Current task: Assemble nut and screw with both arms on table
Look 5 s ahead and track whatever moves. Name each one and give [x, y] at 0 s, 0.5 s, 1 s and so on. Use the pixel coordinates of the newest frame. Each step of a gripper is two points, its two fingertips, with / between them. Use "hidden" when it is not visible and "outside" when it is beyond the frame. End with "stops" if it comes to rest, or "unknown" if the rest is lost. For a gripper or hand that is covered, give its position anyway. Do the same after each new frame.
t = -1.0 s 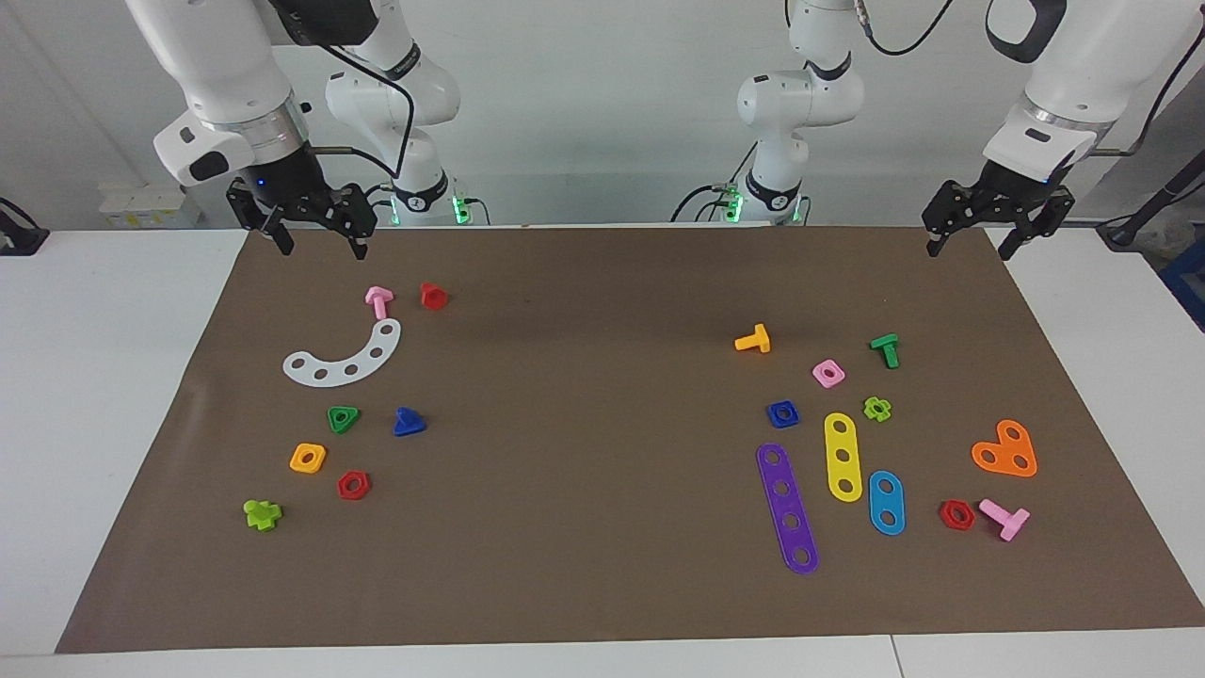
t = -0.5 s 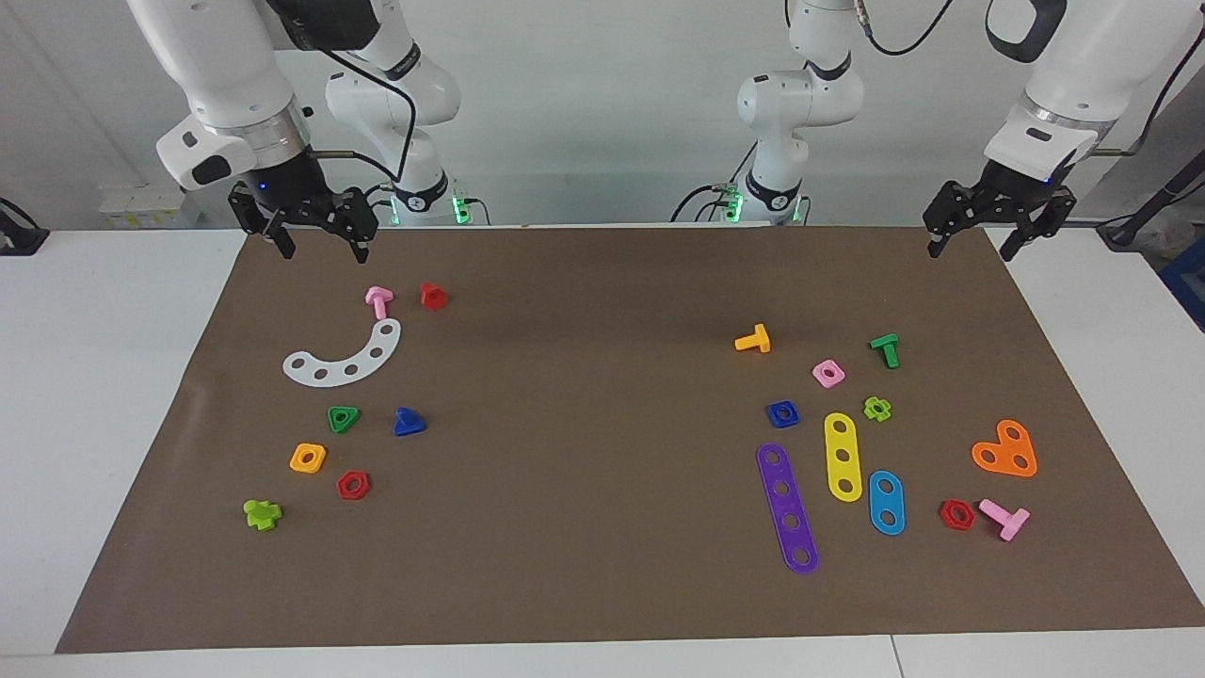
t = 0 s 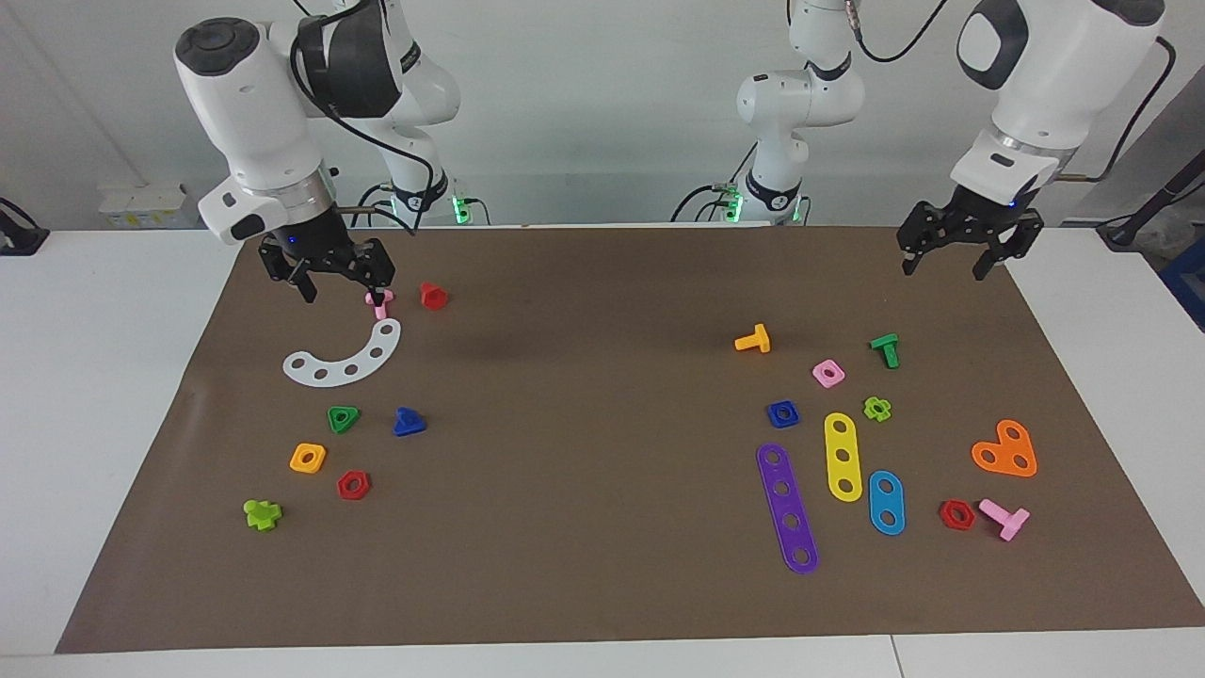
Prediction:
blue triangular-head screw: [409, 422] [409, 422] [409, 422] [409, 422] [413, 422] [453, 418] [539, 401] [584, 390] [607, 387] stops
blue square nut: [781, 412] [781, 412] [781, 412] [782, 413] [784, 414] [786, 413] [805, 414] [833, 411] [825, 408] [760, 403] [658, 395]
robot's left gripper: [912, 270]/[978, 273] [823, 357]/[881, 360] [792, 398]/[843, 397] [765, 419]/[810, 417] [771, 416]/[798, 414] [771, 412]/[795, 411] [790, 413]/[815, 411] [821, 411]/[848, 408] [819, 408]/[845, 405] [741, 402]/[767, 400] [635, 397]/[662, 394]
robot's right gripper: [314, 298]/[377, 301] [340, 371]/[397, 374] [368, 410]/[419, 413] [382, 411]/[420, 412] [393, 415]/[410, 415] [439, 414]/[450, 415] [532, 391]/[543, 393] [581, 381]/[592, 384] [602, 378]/[613, 381] [576, 370]/[623, 383] [490, 346]/[544, 359]

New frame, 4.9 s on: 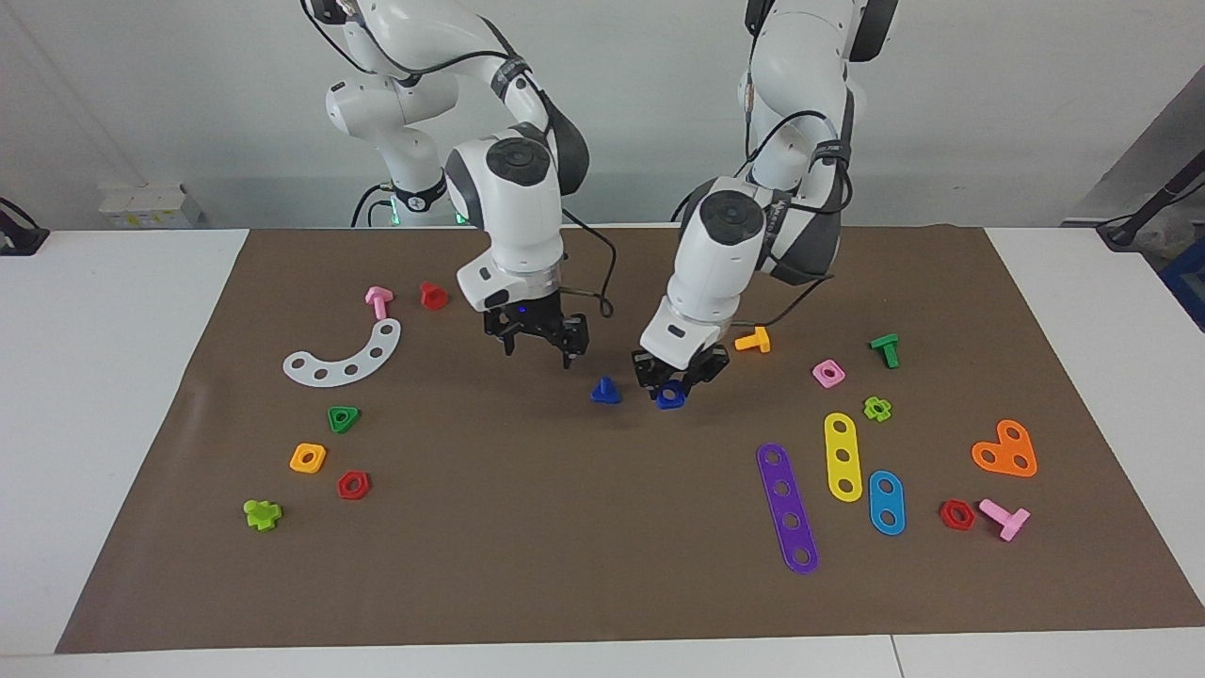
blue square nut: [670, 395] [614, 393] [608, 382] stops
robot's left gripper: [653, 396]/[680, 394] [598, 394]/[625, 392] [593, 381]/[618, 379] [590, 379]/[615, 376] [590, 381]/[615, 379] [585, 378]/[636, 372] [719, 367]/[773, 354] [855, 329]/[909, 319] [899, 296]/[955, 290] [931, 291]/[992, 286] [929, 292]/[991, 287]
robot's right gripper: [512, 353]/[565, 365] [393, 323]/[448, 337] [302, 288]/[361, 302] [278, 262]/[342, 273] [291, 262]/[357, 268] stops

